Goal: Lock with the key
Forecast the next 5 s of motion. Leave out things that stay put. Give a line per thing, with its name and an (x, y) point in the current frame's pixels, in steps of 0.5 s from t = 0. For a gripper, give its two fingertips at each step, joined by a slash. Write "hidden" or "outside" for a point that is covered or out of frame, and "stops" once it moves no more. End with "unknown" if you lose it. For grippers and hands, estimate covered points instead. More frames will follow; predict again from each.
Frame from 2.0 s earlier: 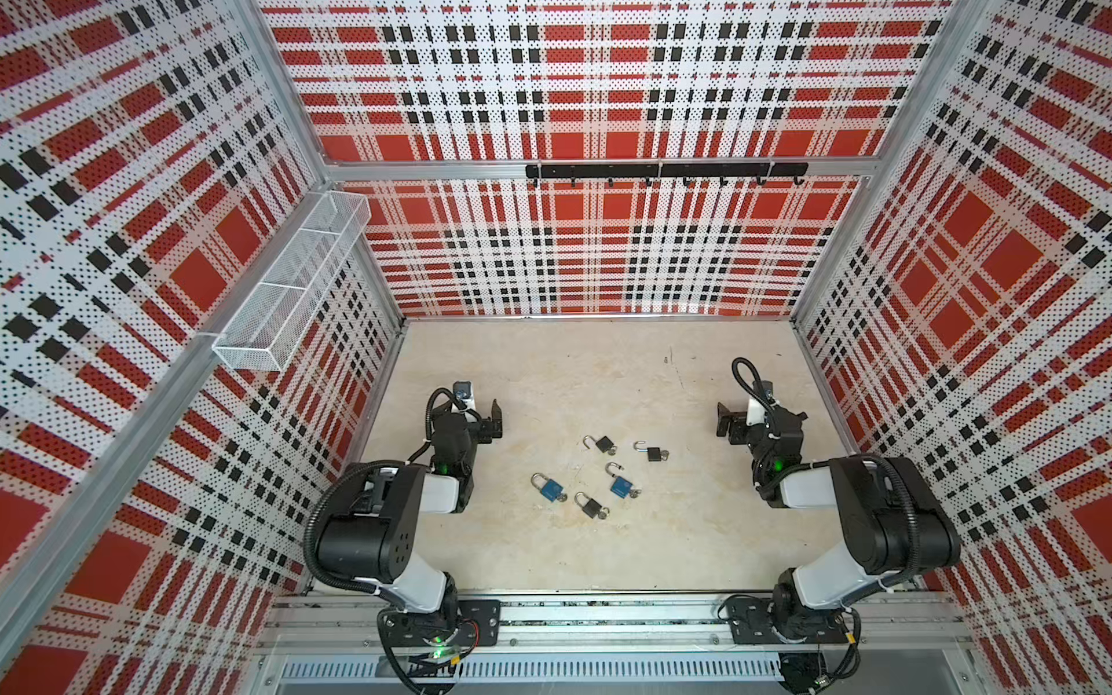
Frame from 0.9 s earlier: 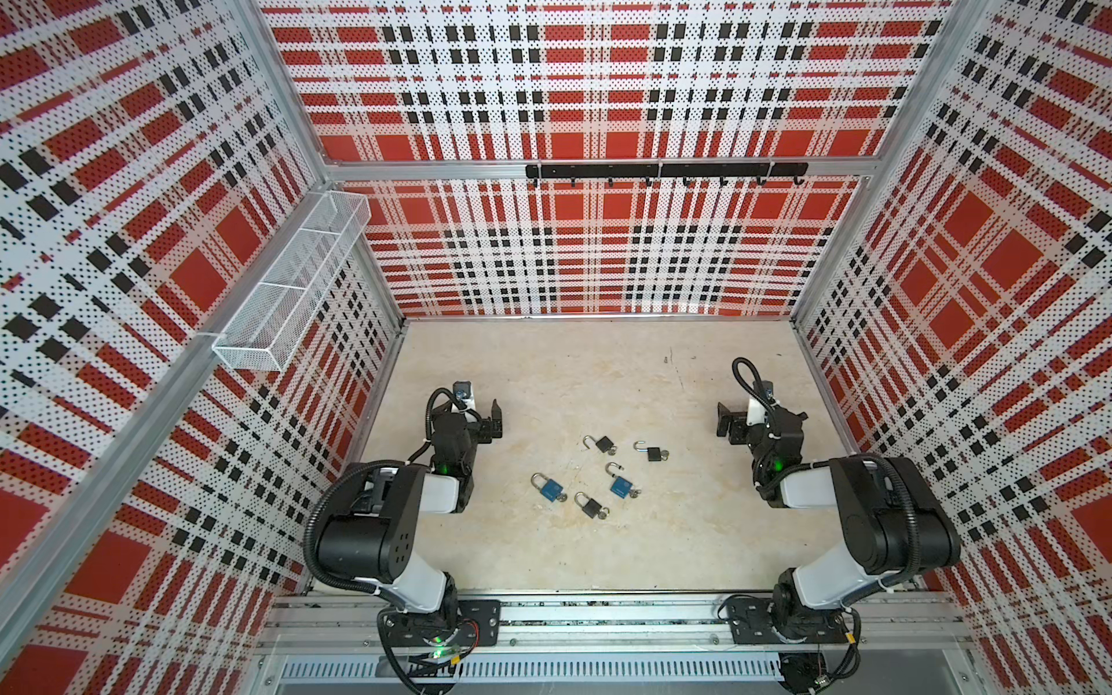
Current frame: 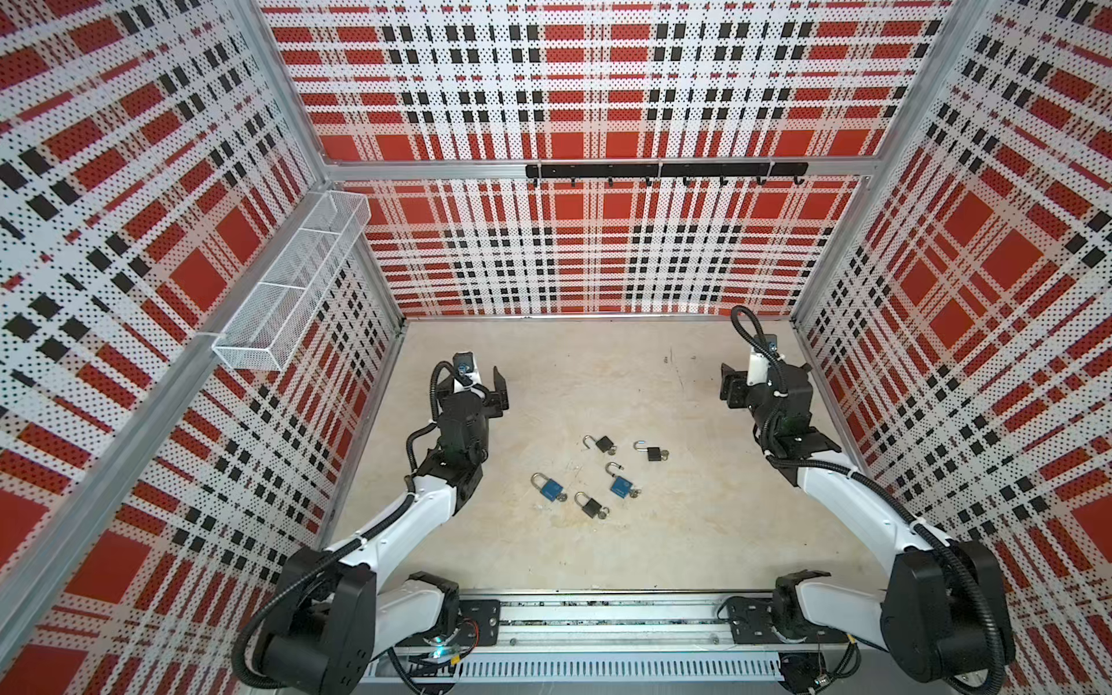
robot's left gripper: (455, 374)/(493, 370) (483, 398)/(520, 394) (484, 402)/(520, 397) (485, 404)/(520, 398) (486, 405)/(522, 399) stops
robot's right gripper: (725, 366)/(759, 364) (670, 423)/(682, 419) (654, 440)/(661, 439) (656, 452)/(660, 451) (651, 459)/(661, 457) stops

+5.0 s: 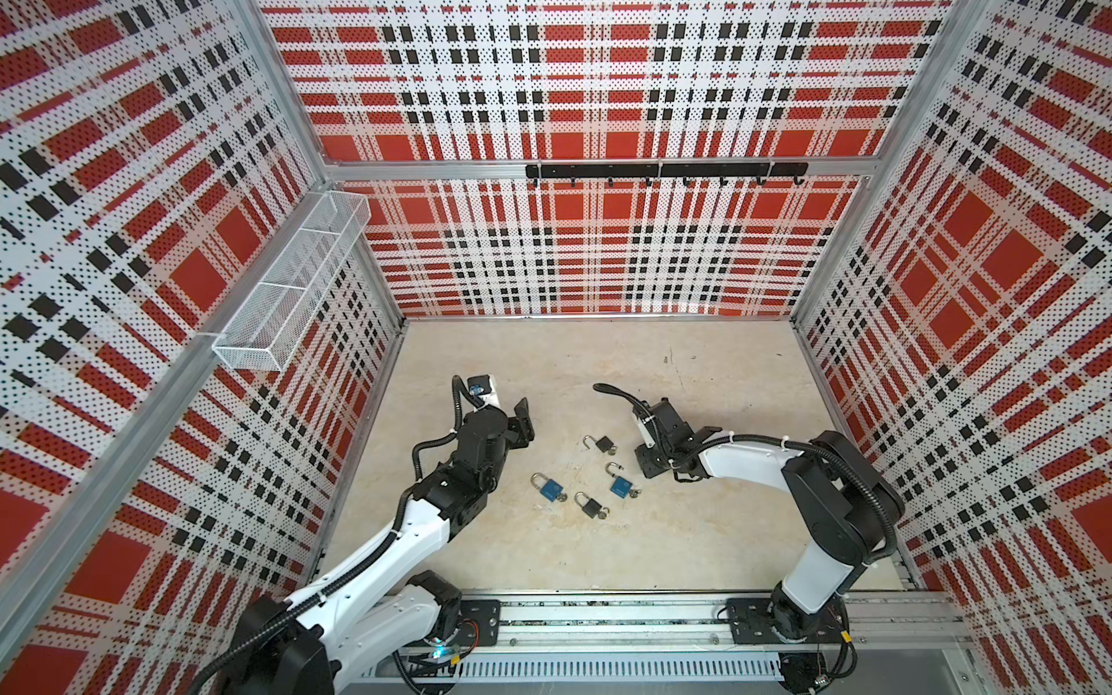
robot's left gripper: (494, 406)/(525, 402) (522, 402)/(550, 401) (562, 424)/(583, 424) (598, 426)/(614, 425) (617, 419)/(629, 418) (624, 423)/(633, 421) (628, 424)/(632, 423) (634, 419)/(635, 419) (629, 409)/(629, 409) (622, 390)/(622, 390) (625, 389)/(625, 389)
robot's right gripper: (642, 458)/(653, 453) (643, 447)/(654, 442) (633, 445)/(643, 438) (626, 448)/(636, 440) (621, 447)/(631, 439) (619, 446)/(629, 439) (620, 446)/(629, 438) (621, 445)/(633, 436) (634, 426)/(654, 413) (656, 410)/(669, 402) (640, 421)/(651, 408)

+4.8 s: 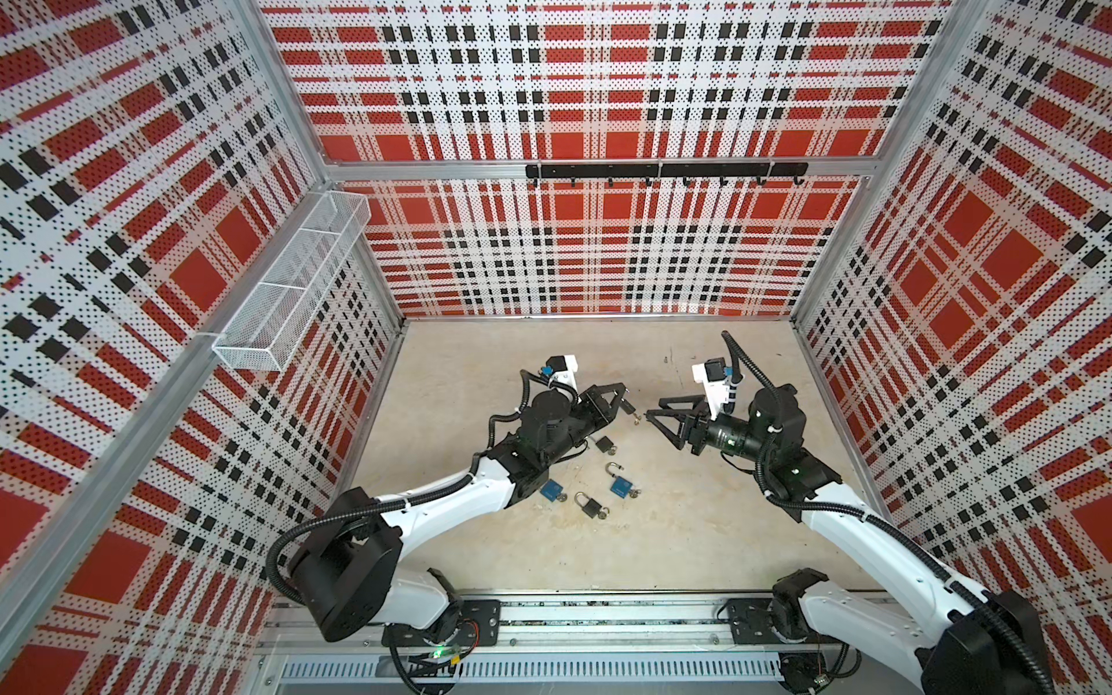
small silver key: (636, 419) (639, 419) (641, 419) hidden hidden hidden hidden (657, 443) (653, 444) (653, 440) (655, 434)
robot's left gripper: (622, 387)/(623, 387) (628, 388)/(628, 388) (629, 387)/(629, 387) (632, 387)/(632, 387) (631, 387)/(631, 386) (610, 386)/(620, 377) (552, 386)/(569, 382) (603, 379)/(612, 382) (619, 379)/(623, 381) (627, 385)/(631, 386) (621, 390)/(625, 392)
robot's right gripper: (647, 414)/(658, 404) (638, 419)/(650, 407) (633, 414)/(641, 405) (631, 411)/(636, 405) (631, 409)/(634, 406) (631, 404)/(634, 401) (629, 409)/(631, 407) (642, 426)/(643, 423) (637, 435)/(637, 432) (638, 425)/(638, 422) (639, 419)/(639, 417)

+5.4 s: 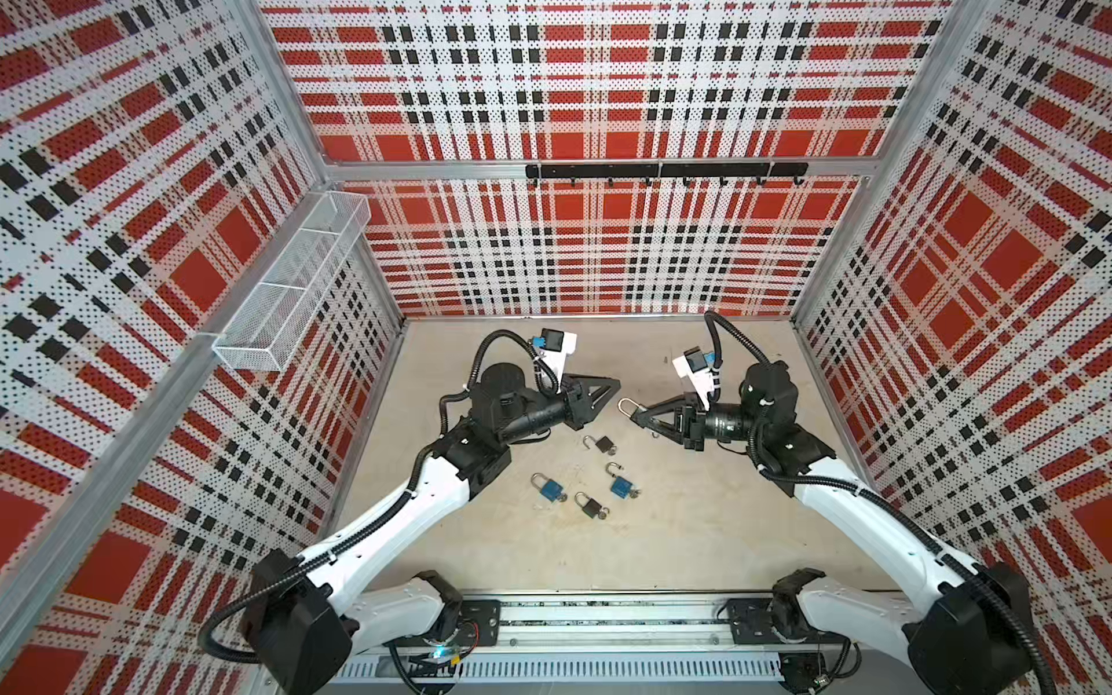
robot's left gripper: (612, 382)/(619, 385) (617, 392)/(623, 395) (622, 396)/(627, 398) (624, 397)/(627, 398) (626, 395)/(627, 395) (630, 391)/(631, 392) (633, 394)/(634, 394) stops

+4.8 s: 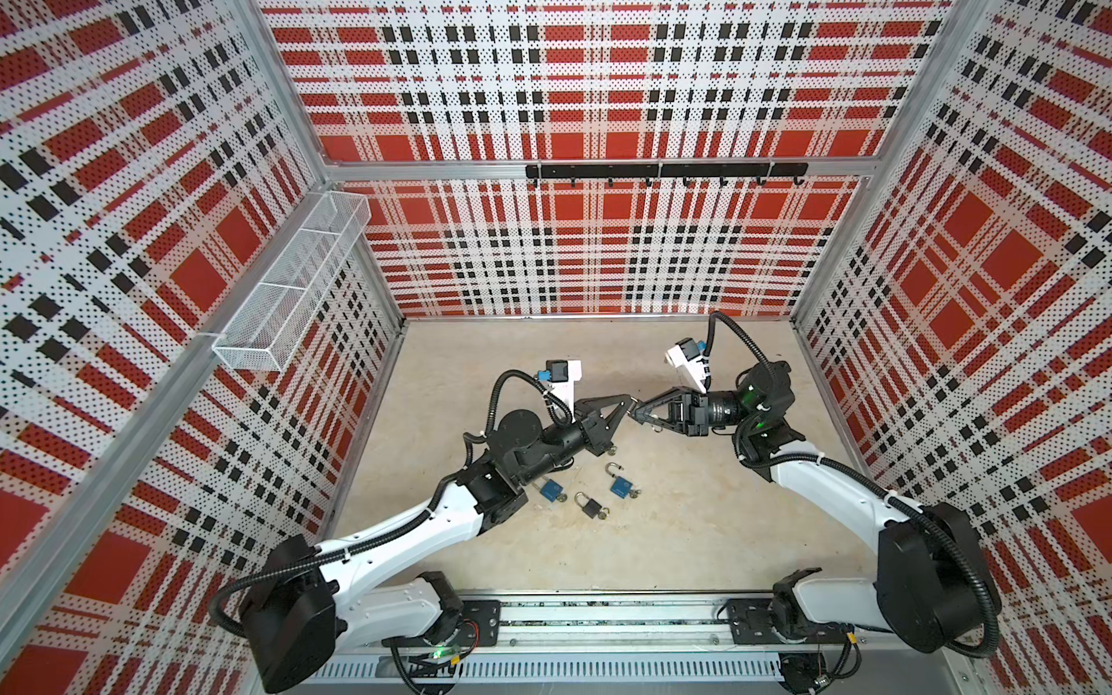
black padlock: (639, 408) (638, 409) (634, 412) (634, 412) (632, 414) (631, 412) (634, 394) (636, 388) (641, 386) (641, 382) (606, 358)
small silver key: (657, 426) (655, 427) (652, 429) (651, 429) (648, 430) (647, 427) (651, 409) (655, 402) (657, 398) (657, 394) (667, 400)
robot's left gripper: (633, 405)/(634, 405) (630, 400)/(631, 401) (627, 403)/(628, 403) (628, 405)/(629, 406) (627, 408)/(627, 408) (621, 406)/(622, 406) (627, 385)/(627, 385) (630, 383)/(630, 383) (634, 380)/(635, 380) (632, 376)/(632, 376) (599, 354)/(599, 354)
robot's right gripper: (635, 413)/(634, 412) (634, 412)/(633, 411) (632, 414)/(631, 412) (631, 413)/(630, 411) (630, 410)/(628, 406) (654, 396)/(653, 390) (664, 400)/(663, 393) (663, 397)/(661, 392) (654, 397)/(653, 395) (652, 394)/(652, 394) (671, 396)/(671, 396)

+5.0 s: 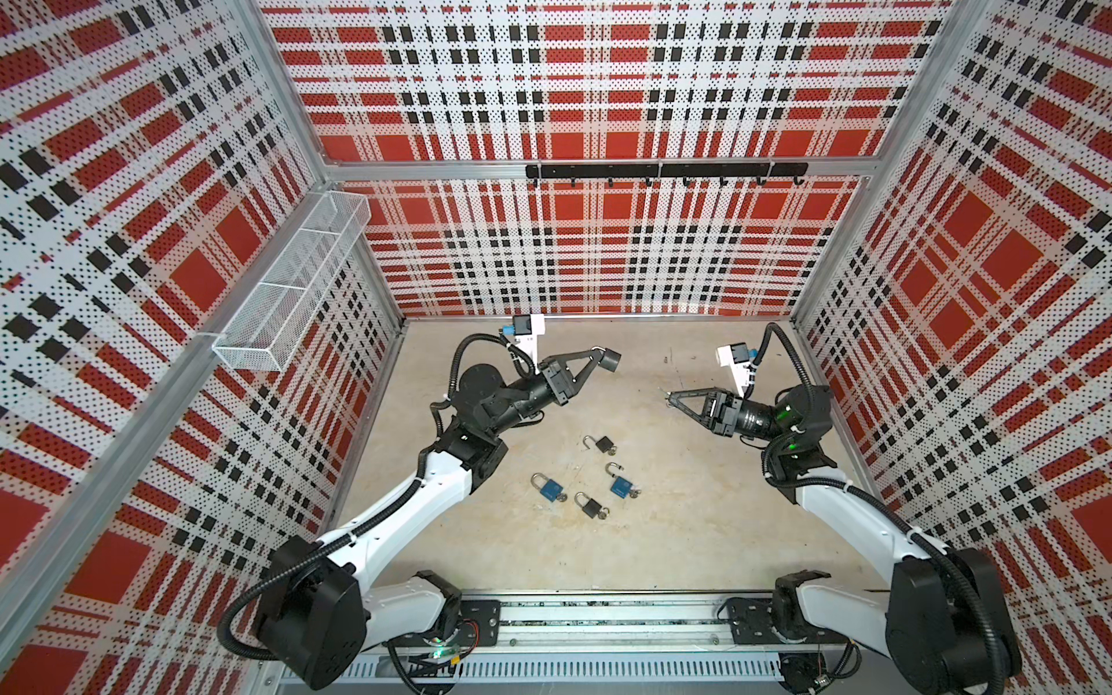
black padlock: (606, 358) (638, 401) (662, 414) (660, 418) stops
small silver key: (667, 400) (693, 391) (704, 393) (704, 396) (704, 400) (703, 403) (695, 410) (679, 417) (671, 416) stops
robot's left gripper: (598, 354)/(599, 354) (637, 396)/(638, 396) (663, 409)/(664, 409) (664, 415)/(666, 415) (660, 420)/(661, 419) (650, 418)/(661, 415) (633, 404)/(645, 400) (613, 386)/(625, 383) (592, 391)/(606, 390) stops
robot's right gripper: (671, 396)/(671, 396) (699, 396)/(699, 396) (708, 398)/(709, 399) (709, 404)/(709, 405) (709, 407)/(709, 407) (708, 407)/(708, 407) (698, 415)/(698, 415) (682, 420)/(683, 421) (671, 417)/(671, 417) stops

